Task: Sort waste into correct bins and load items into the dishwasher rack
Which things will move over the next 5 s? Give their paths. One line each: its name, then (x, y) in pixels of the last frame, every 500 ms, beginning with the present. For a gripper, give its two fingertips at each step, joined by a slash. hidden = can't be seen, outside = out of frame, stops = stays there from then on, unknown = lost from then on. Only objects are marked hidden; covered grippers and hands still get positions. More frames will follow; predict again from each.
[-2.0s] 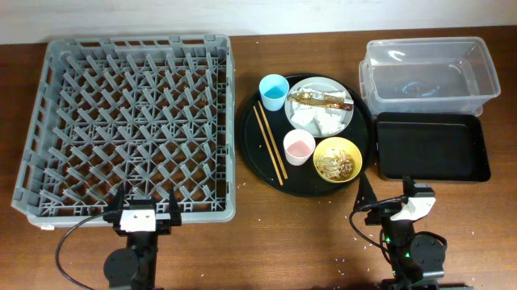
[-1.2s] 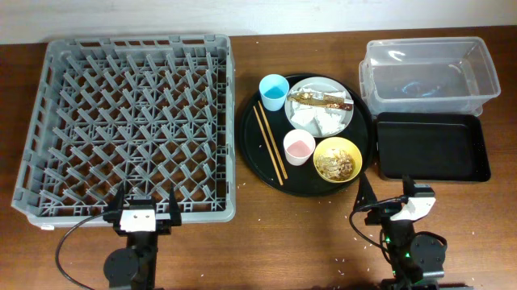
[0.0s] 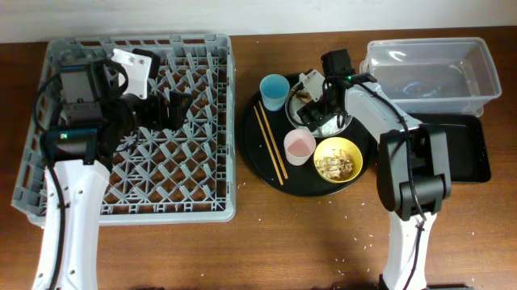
pink cup: (299, 147) (299, 147) (299, 147) (299, 147) (300, 147) (299, 148) (299, 148) (300, 148) (299, 148) (298, 147) (286, 140)
yellow bowl: (338, 160) (338, 160) (338, 160) (337, 161) (337, 162) (358, 157) (400, 140) (427, 136) (395, 145) (363, 154) (343, 160)
crumpled white napkin: (320, 113) (349, 87) (396, 85) stops
brown and gold wrapper: (315, 98) (343, 61) (414, 82) stops
rice and food scraps: (334, 165) (334, 165) (334, 165) (334, 166) (334, 168) (355, 165) (397, 156) (425, 148) stops
robot's left gripper: (151, 90)/(189, 98) (151, 90)/(189, 98) (151, 90)/(189, 98) (151, 89)/(189, 98) (151, 89)/(189, 98) (151, 89)/(189, 98) (151, 89)/(189, 98) (150, 89)/(189, 98) (150, 89)/(189, 98) (150, 89)/(189, 98) (158, 98)/(193, 106)
robot's right gripper: (303, 119)/(327, 101) (342, 84)/(343, 84) (411, 47)/(434, 70) (314, 96)/(349, 101) (308, 181)/(322, 175) (343, 135)/(344, 135) (421, 109)/(421, 109) (444, 123)/(444, 123) (330, 155)/(330, 155) (317, 135)/(330, 135) (311, 129)/(311, 129)

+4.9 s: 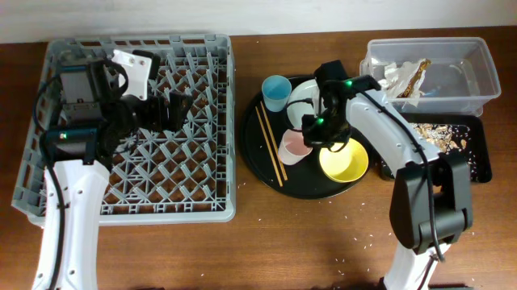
blue cup: (276, 93) (276, 93) (276, 93) (276, 93) (276, 93) (264, 93) (245, 95) (222, 93) (206, 94) (198, 103) (191, 115)
pink cup: (295, 147) (249, 112) (212, 108) (191, 150) (189, 172) stops
robot's left gripper: (151, 90)/(190, 99) (225, 122)/(226, 103) (235, 119)/(233, 107) (177, 159)/(203, 156) (160, 141)/(194, 134) (160, 134)/(195, 127) (214, 110)/(224, 103) (222, 103)/(222, 95) (201, 99)/(200, 89) (206, 99)/(206, 92) (163, 111)/(189, 107)
robot's right gripper: (310, 144)/(310, 144) (263, 106)/(263, 106) (237, 111)/(249, 112) (292, 121)/(315, 127) (282, 94)/(303, 98) (289, 96)/(289, 96) (252, 100)/(252, 101) (228, 90)/(228, 90) (220, 98)/(220, 98) (216, 97)/(218, 98) (292, 101)/(304, 108)

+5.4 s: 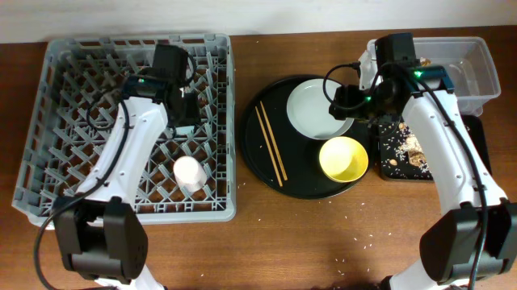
yellow bowl: (343, 160) (343, 160) (343, 160) (291, 105) (235, 64) (199, 56) (203, 70) (211, 79) stops
grey plate: (322, 109) (322, 109) (322, 109) (322, 109) (322, 109) (322, 109) (322, 109) (322, 109) (324, 110) (276, 83) (185, 39)
robot's left gripper: (166, 118)/(191, 116) (171, 124)/(208, 119) (299, 145)/(322, 147) (311, 152)/(311, 152) (173, 57)/(173, 57) (179, 61)/(179, 61) (191, 62)/(208, 64) (261, 90)/(287, 96) (284, 113)/(293, 114) (295, 111)/(295, 111) (138, 10)/(138, 10)
robot's right gripper: (331, 110)/(356, 113) (326, 112)/(361, 116) (360, 105)/(394, 120) stops

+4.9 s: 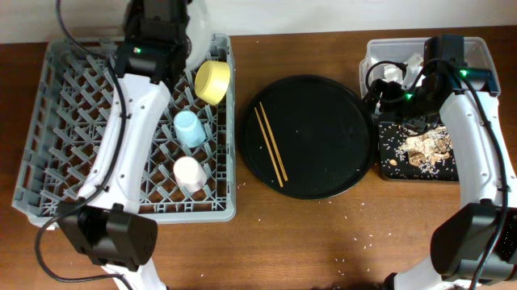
grey plate: (191, 34) (163, 61) (170, 67) stops
wooden chopstick: (268, 146) (268, 146) (268, 146) (269, 146) (276, 145) (279, 145) (279, 145) (279, 145) (276, 142) (247, 120) (223, 127)
wooden chopstick: (273, 140) (273, 140) (273, 140) (273, 140) (278, 140) (282, 140) (283, 141) (283, 141) (309, 146) (321, 150) (321, 151)
robot's left gripper: (152, 10)/(152, 10) (145, 31)/(145, 31) (217, 54)/(254, 75) (261, 135)/(297, 135) (272, 147)/(297, 146) (279, 151)/(282, 151) (253, 135)/(276, 138) (260, 129)/(282, 135) (261, 133)/(282, 139) (267, 109)/(267, 109) (216, 109)/(216, 109)

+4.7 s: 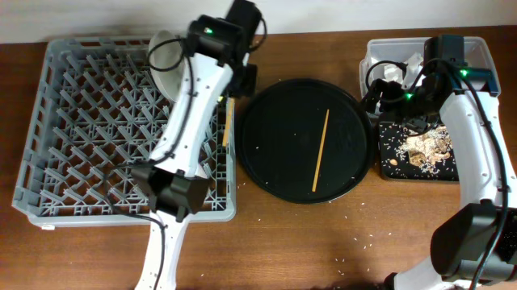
wooden chopstick: (229, 106) (218, 142) hidden (224, 148) stops
wooden chopstick: (321, 151) (321, 151) (321, 151) (321, 151) (319, 150) (235, 119) (218, 137) (218, 151) stops
robot's left gripper: (236, 92)/(236, 92) (219, 130)/(219, 130) (276, 122)/(290, 125) (311, 143)/(325, 147) (321, 156)/(321, 156) (252, 94)/(252, 94) (217, 143)/(217, 143) (199, 122)/(240, 126) (193, 126)/(234, 130) (101, 84)/(155, 90) (125, 181)/(171, 182)
robot's right gripper: (361, 105)/(394, 119) (361, 105)/(394, 119) (361, 105)/(394, 119) (434, 125)/(463, 155) (446, 130)/(473, 162) stops

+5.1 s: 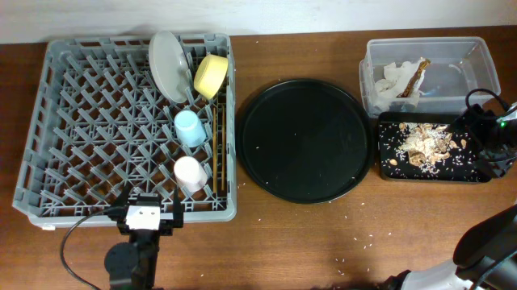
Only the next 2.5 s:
robot's right gripper: (446, 130)/(473, 162) (446, 130)/(473, 162) (355, 122)/(396, 131) (354, 173)/(397, 161) (349, 182)/(390, 170) (349, 182)/(390, 170)

